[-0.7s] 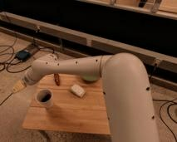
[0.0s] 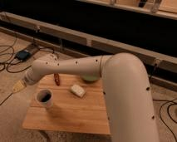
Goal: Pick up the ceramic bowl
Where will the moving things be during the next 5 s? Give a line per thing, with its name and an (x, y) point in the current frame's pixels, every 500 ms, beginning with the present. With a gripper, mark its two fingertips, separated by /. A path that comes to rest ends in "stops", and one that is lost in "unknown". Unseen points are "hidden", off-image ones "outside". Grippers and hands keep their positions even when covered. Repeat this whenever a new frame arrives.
robot's right gripper: (14, 93)/(30, 83) (14, 93)/(30, 83) (14, 93)/(30, 83) (14, 93)/(30, 82) (33, 85)/(47, 75) (53, 79)/(67, 70) (64, 81)/(77, 72) (71, 82)/(83, 73) (74, 81)/(86, 72) (77, 80)/(84, 75) (79, 76)/(80, 76)

